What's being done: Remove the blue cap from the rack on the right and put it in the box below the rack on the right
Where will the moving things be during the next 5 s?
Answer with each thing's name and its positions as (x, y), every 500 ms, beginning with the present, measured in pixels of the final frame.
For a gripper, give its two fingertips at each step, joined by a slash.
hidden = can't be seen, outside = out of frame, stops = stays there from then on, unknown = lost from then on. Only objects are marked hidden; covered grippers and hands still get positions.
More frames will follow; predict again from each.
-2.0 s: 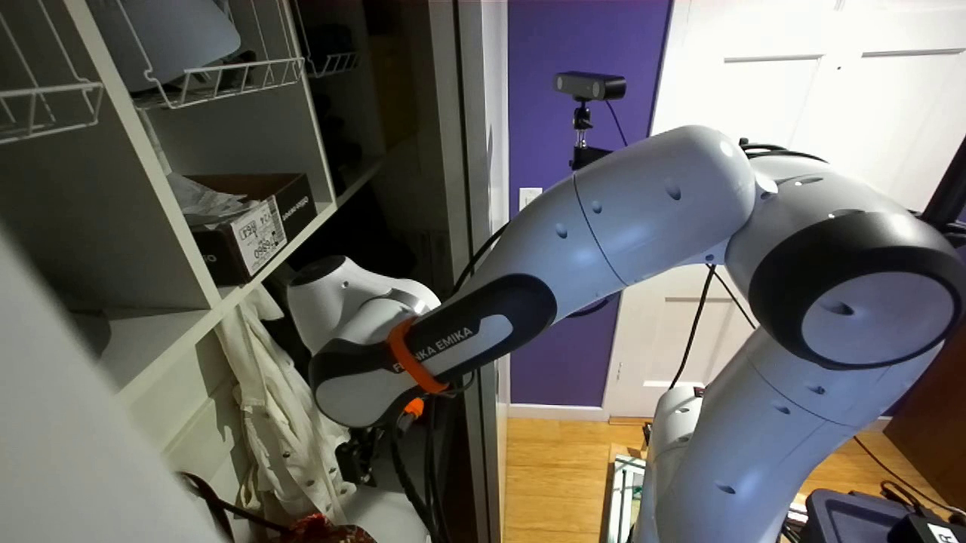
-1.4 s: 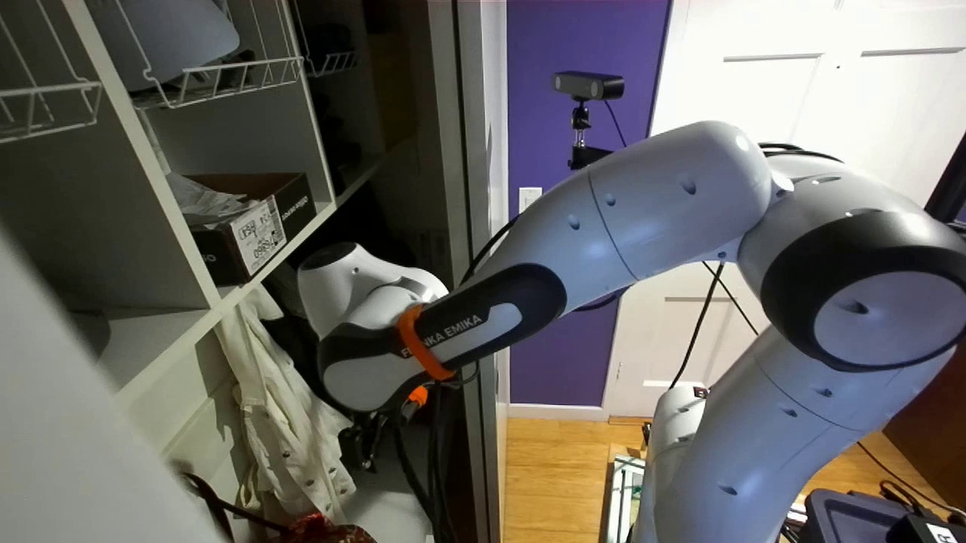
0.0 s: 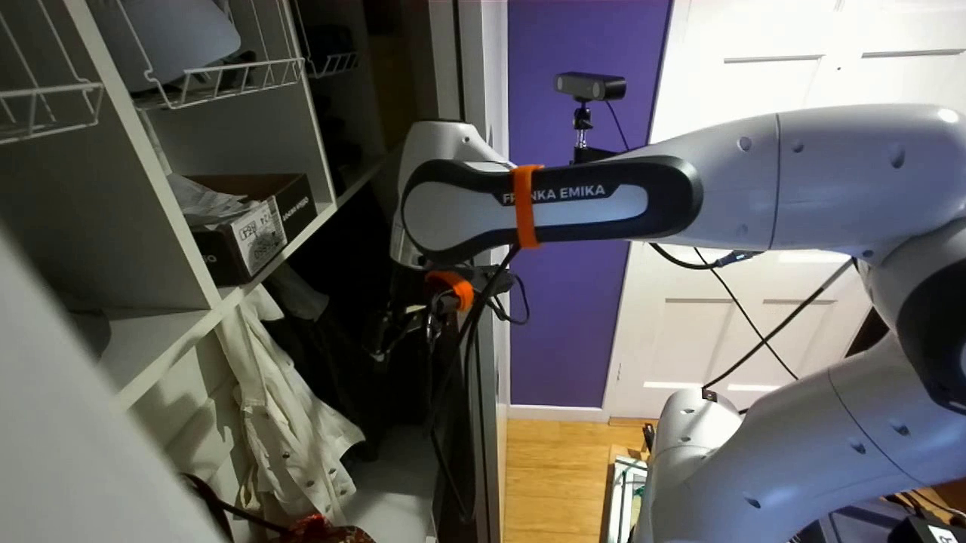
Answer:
gripper: (426, 352)/(383, 371) (417, 345)/(370, 356) (389, 304)/(341, 286) (367, 274)/(320, 240) (367, 274)/(320, 240) (336, 234)/(289, 193) (295, 161)/(248, 102) (291, 128)/(248, 60) (265, 59)/outside (226, 23)/outside (245, 13)/outside

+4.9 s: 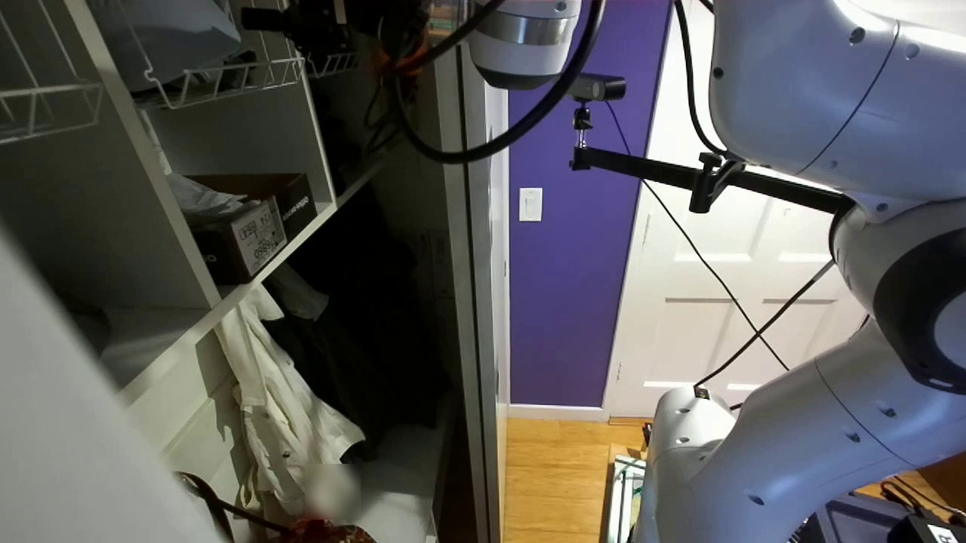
light blue cap: (166, 30) (166, 30) (166, 30) (166, 30) (166, 30) (166, 30) (168, 30) (179, 27) (192, 21) (234, 8) (254, 3)
gripper: (242, 17)/outside (251, 19)/outside (241, 31)/outside (241, 37)/outside (221, 35)/(192, 4) (206, 5)/outside outside outside outside outside outside

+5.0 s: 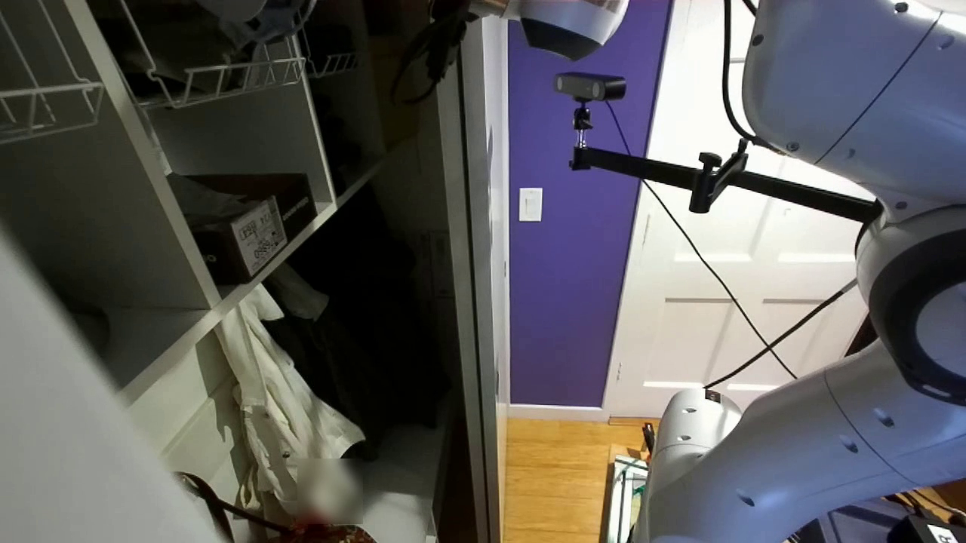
light blue cap: (254, 3) (309, 2) (306, 33) (309, 72) (311, 111) (298, 140) (286, 151) (274, 152) (260, 157) (246, 160) (241, 168)
gripper: outside outside outside (346, 41)/(346, 35) (345, 53)/(344, 47) (326, 82)/(325, 76) (321, 89)/(320, 84) (303, 89)/(302, 84) (289, 104)/(288, 99) (273, 112)/(272, 107) (262, 120)/(261, 109)

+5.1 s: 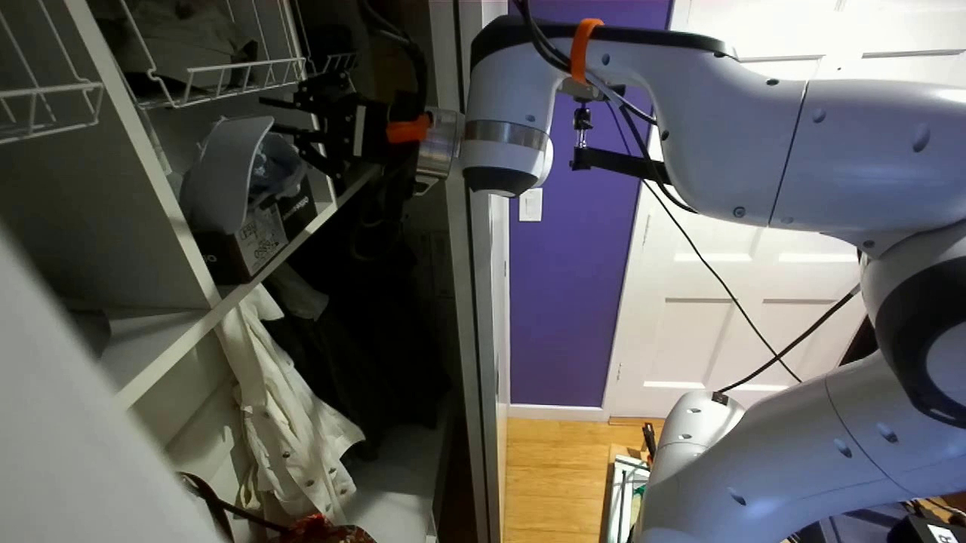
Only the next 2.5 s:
light blue cap: (243, 173) (237, 201) stops
gripper: (261, 125)/(260, 104) (286, 142)/(276, 82) (318, 134)/(285, 65) (354, 130)/(305, 83) (389, 132)/(340, 104) (383, 147)/(332, 130)

